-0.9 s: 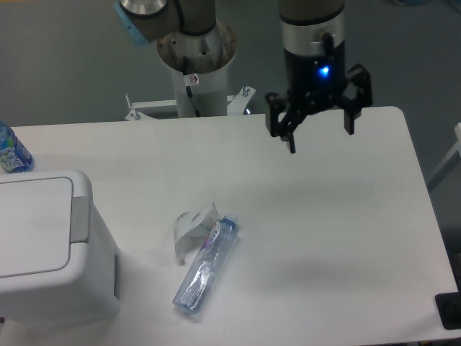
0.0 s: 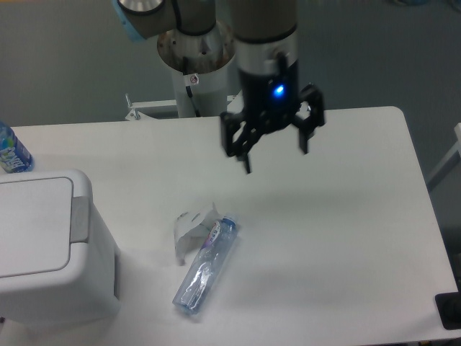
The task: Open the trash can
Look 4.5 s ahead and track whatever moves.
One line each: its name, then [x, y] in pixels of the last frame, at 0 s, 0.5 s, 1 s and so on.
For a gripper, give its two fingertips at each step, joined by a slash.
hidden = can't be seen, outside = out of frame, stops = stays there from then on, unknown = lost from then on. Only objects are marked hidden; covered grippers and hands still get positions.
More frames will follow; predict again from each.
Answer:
gripper: [303, 148]/[251, 166] [230, 182]/[178, 198] [177, 190]/[121, 202] [146, 199]/[89, 208] [142, 213]/[84, 222] [142, 215]/[84, 224] [142, 215]/[85, 225] [143, 217]/[86, 226] [143, 217]/[85, 226] [228, 199]/[169, 214]

